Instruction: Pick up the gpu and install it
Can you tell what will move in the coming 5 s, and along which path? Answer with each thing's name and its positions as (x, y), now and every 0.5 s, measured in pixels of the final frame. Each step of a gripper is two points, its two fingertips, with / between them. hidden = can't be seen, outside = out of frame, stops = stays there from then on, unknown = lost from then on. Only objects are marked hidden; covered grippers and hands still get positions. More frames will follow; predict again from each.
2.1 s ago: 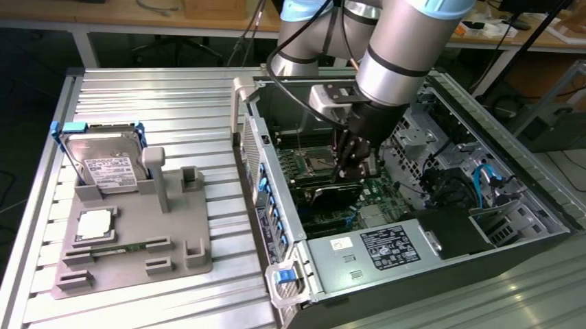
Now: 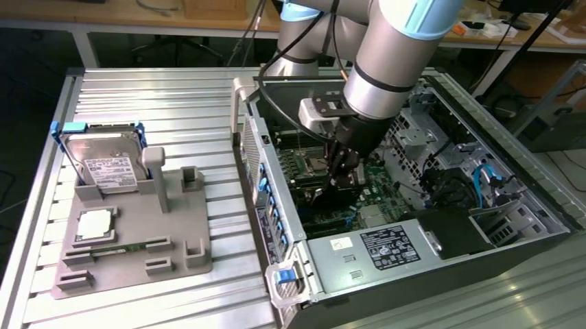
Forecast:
gripper: (328, 187)/(328, 187) (328, 188)/(328, 188) (328, 188)/(328, 188) (330, 184)/(330, 184) (330, 180)/(330, 181) (327, 180)/(327, 181) (323, 181)/(323, 181) (319, 181)/(319, 182) (316, 182)/(316, 182) (312, 182)/(312, 183) (308, 183)/(308, 183)

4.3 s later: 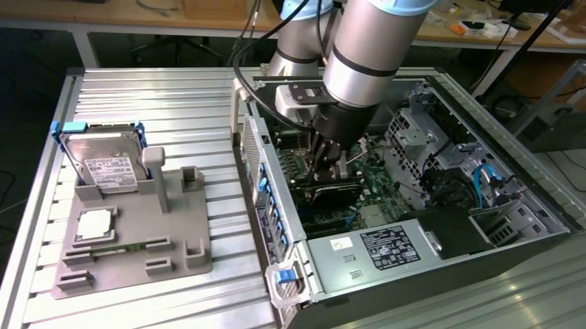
gripper: (313, 182)/(313, 182) (310, 182)/(310, 183) (304, 183)/(304, 184) (300, 184)/(300, 184) (296, 184)/(296, 185) (294, 185)/(294, 185) (293, 182)/(293, 182) (292, 181)/(292, 181) (290, 181)/(290, 181) (288, 181)/(288, 181) (285, 182)/(285, 182)

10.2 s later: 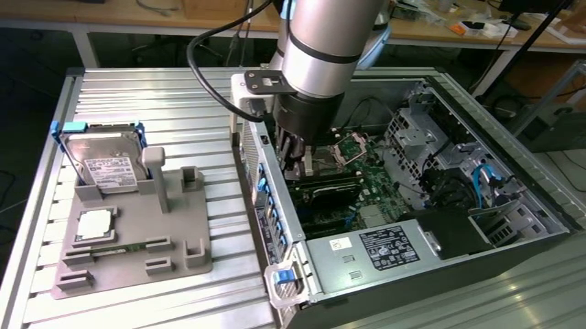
gripper: (280, 182)/(281, 182) (281, 182)/(281, 182) (282, 182)/(282, 183) (286, 182)/(286, 183) (292, 182)/(293, 183) (301, 183)/(301, 183) (310, 183)/(310, 184) (319, 183)/(319, 184) (331, 183)/(331, 183) (337, 183)/(337, 183) (340, 183)/(340, 183)

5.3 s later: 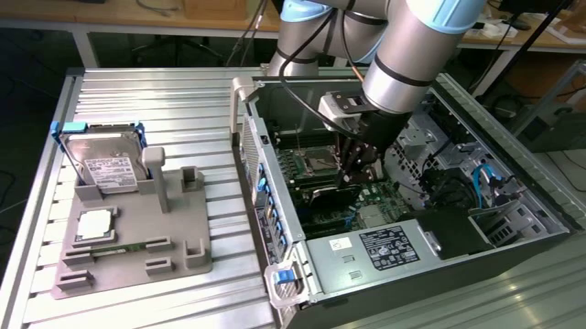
gripper: (340, 183)/(341, 183) (340, 184)/(340, 184) (339, 187)/(339, 187) (341, 182)/(341, 182) (339, 181)/(339, 182) (335, 183)/(335, 184) (334, 187)/(334, 187) (335, 184)/(335, 184) (324, 183)/(324, 183) (313, 179)/(313, 180) (309, 179)/(309, 180)

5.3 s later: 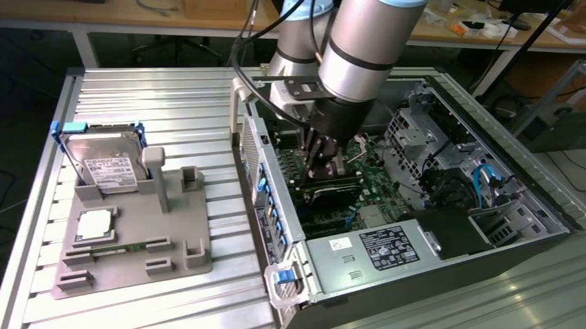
gripper: (307, 179)/(307, 180) (303, 180)/(303, 180) (299, 180)/(299, 180) (294, 180)/(294, 181) (291, 179)/(291, 179) (289, 177)/(289, 178) (287, 177)/(287, 177) (285, 177)/(285, 177) (284, 180)/(284, 180) stops

